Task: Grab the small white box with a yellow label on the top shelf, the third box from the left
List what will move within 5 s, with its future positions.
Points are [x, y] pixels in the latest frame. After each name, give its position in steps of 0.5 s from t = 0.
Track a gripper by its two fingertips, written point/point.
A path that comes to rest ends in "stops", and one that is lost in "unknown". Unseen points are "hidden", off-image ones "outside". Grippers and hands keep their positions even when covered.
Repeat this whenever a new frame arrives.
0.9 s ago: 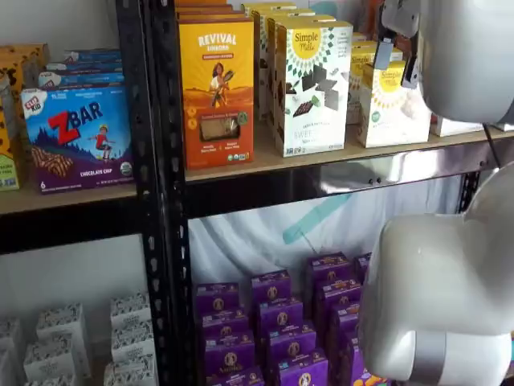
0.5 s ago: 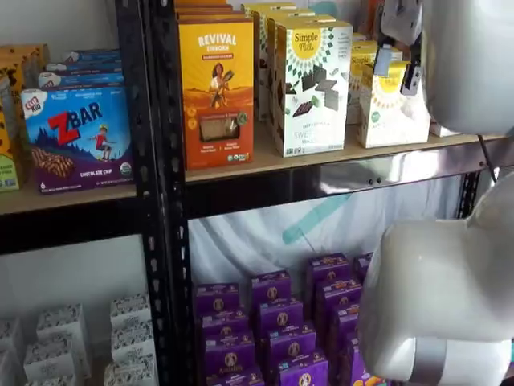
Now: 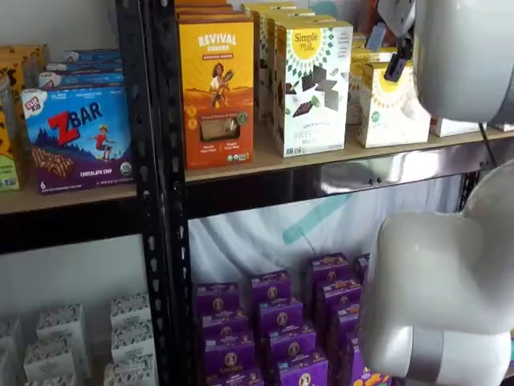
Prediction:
small white box with yellow label: [395, 105] [395, 105] [395, 105] [395, 105] [395, 105] [395, 105] [398, 103] [401, 102] [403, 101] [412, 110] [418, 122]
robot gripper: [372, 49]/[390, 80] [375, 59]/[397, 85] [379, 66]/[402, 91] [381, 69]/[404, 94] [382, 72]/[402, 96] [386, 77]/[398, 96] [389, 75]/[400, 93] [391, 73]/[402, 90] [394, 71]/[404, 88] [403, 78]/[414, 95] [409, 88]/[420, 106]

